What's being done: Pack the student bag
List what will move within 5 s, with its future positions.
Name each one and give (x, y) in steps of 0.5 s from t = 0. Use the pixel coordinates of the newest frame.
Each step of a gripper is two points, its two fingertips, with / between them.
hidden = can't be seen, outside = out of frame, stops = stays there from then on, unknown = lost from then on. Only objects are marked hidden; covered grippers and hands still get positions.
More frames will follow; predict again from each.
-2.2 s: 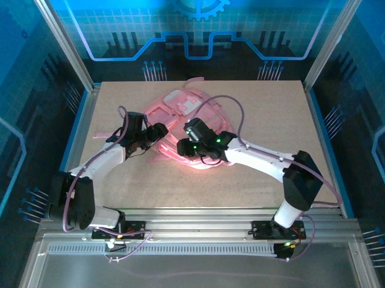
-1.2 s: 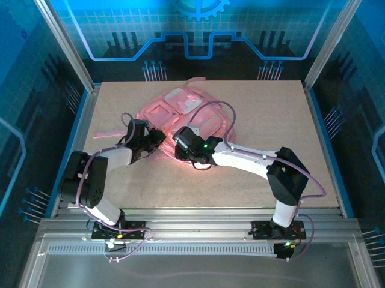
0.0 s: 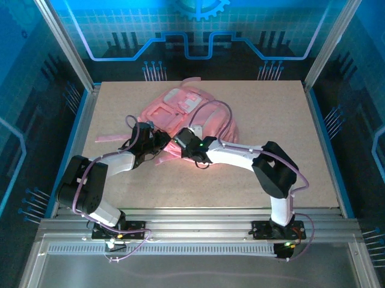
pink backpack: (189, 124) (192, 123) (197, 120) (199, 118) (196, 119) stops
robot's left gripper: (169, 139)/(170, 138) (174, 133)/(174, 133) (175, 129)/(176, 128) (165, 118)/(172, 111) (163, 144)/(169, 136) (176, 139)/(176, 139) (170, 136)/(170, 136) (175, 140)/(175, 140) stops
robot's right gripper: (192, 147)/(193, 147) (205, 143)/(205, 143) (210, 142)/(211, 142) (192, 141)/(193, 141) (179, 135)/(179, 135) (184, 141)/(184, 141) (220, 143)/(220, 143) (197, 144)/(203, 143) (184, 146)/(191, 145) (183, 142)/(184, 142) (189, 147)/(189, 147)

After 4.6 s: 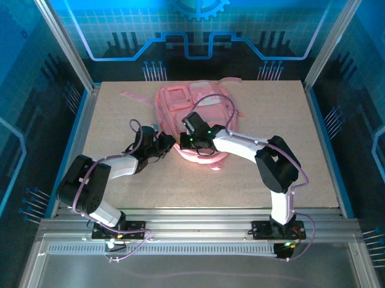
pink backpack: (196, 119) (196, 119) (196, 120) (195, 121) (194, 121) (193, 121) (193, 121) (192, 121) (190, 122) stops
robot's left gripper: (176, 140)/(176, 140) (176, 141)/(176, 141) (174, 140)/(174, 140) (172, 141)/(172, 141) (171, 141)/(171, 141) (170, 141)/(170, 141) (165, 139)/(165, 139) (158, 133)/(158, 133) (141, 130)/(150, 118) (156, 156)/(163, 144) (162, 148)/(162, 148)
robot's right gripper: (183, 142)/(183, 142) (194, 148)/(194, 148) (214, 142)/(214, 142) (190, 144)/(197, 142) (184, 144)/(189, 143) (182, 146)/(183, 146) (199, 147)/(199, 147) (223, 139)/(224, 139) (200, 147)/(200, 147) (190, 146)/(190, 146) (202, 143)/(202, 143)

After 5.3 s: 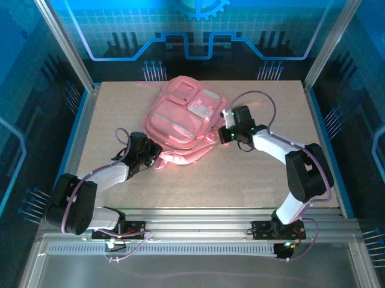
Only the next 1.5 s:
robot's left gripper: (160, 149)/(160, 148) (131, 134)/(148, 125) (113, 145)/(133, 139) (120, 138)/(140, 135)
robot's right gripper: (219, 133)/(220, 132) (249, 135)/(261, 135) (262, 140)/(273, 141) (251, 137)/(272, 136)

